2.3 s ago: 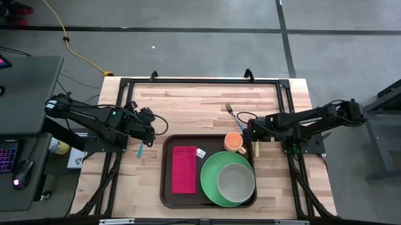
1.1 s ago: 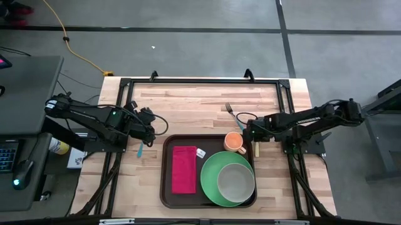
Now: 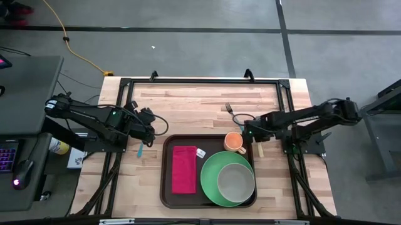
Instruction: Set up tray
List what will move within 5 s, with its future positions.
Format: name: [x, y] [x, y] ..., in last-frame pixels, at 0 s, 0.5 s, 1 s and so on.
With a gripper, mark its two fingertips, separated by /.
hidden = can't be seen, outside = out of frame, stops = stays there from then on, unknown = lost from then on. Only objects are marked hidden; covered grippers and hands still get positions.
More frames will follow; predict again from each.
cream-handled knife: [257, 138] [265, 140] [255, 140] [225, 141] [199, 149] [188, 159] [187, 165] [188, 169] stops
robot's left gripper: [149, 119]/[150, 121] [149, 119]/[150, 121] [149, 118]/[150, 121] [149, 118]/[150, 121] [144, 115]/[145, 117] [143, 111]/[144, 113] stops
robot's right gripper: [257, 139]/[257, 139] [268, 138]/[268, 138] [257, 138]/[257, 138] [226, 139]/[227, 139] [191, 151]/[191, 151] [185, 161]/[185, 161] [185, 170]/[185, 170] [187, 172]/[187, 172] [188, 173]/[188, 173] [189, 172]/[189, 172] [185, 175]/[185, 175]

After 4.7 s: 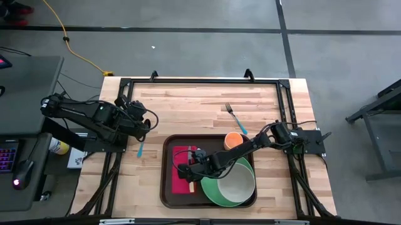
robot's right gripper: [189, 172]/[189, 172] [185, 174]/[185, 174] [187, 173]/[187, 173] [187, 173]/[187, 173] [186, 173]/[188, 172] [186, 169]/[189, 169] [186, 149]/[190, 149] [215, 106]/[219, 105] [232, 88]/[240, 84] [234, 95]/[241, 90] [238, 111]/[245, 107]

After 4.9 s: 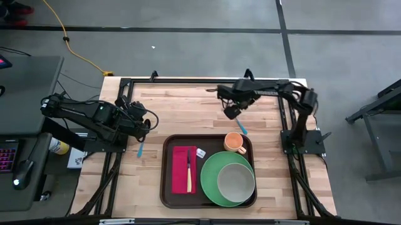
blue-handled fork: [236, 119] [236, 119] [235, 119] [233, 119] [232, 119] [232, 119] [232, 119] [232, 119] [233, 119] [241, 122] [248, 125]
robot's right gripper: [240, 110]/[246, 104] [234, 119]/[240, 116] [232, 121]/[238, 116] [230, 122]/[236, 117] [228, 120]/[234, 115] [228, 125]/[232, 120] [227, 124]/[230, 121] [227, 123]/[228, 123] [231, 119]/[231, 119] [249, 118]/[249, 118] [245, 125]/[245, 125]

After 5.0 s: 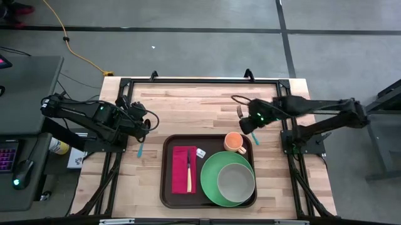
blue-handled fork: [248, 125] [228, 141] [200, 152] [181, 158] [181, 163] [182, 168] [184, 170] stops
robot's right gripper: [245, 125]/[245, 125] [226, 141]/[226, 141] [200, 148]/[200, 148] [183, 157]/[183, 157] [180, 163]/[180, 163] [180, 167]/[180, 167] stops

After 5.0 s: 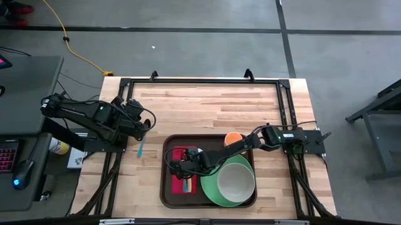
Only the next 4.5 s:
robot's left gripper: [139, 111]/[141, 113] [139, 111]/[141, 113] [139, 111]/[141, 113] [139, 111]/[141, 113] [139, 111]/[141, 113] [137, 110]/[138, 112] [132, 112]/[134, 114] [136, 119]/[137, 120] [136, 129]/[138, 129] [142, 135]/[144, 136]
robot's right gripper: [182, 169]/[182, 169] [181, 168]/[181, 168] [181, 169]/[181, 169] [181, 170]/[184, 170] [179, 165]/[184, 165] [178, 143]/[182, 141] [228, 95]/[233, 92] [271, 86]/[272, 86] [272, 100]/[272, 100] [271, 102]/[271, 102]

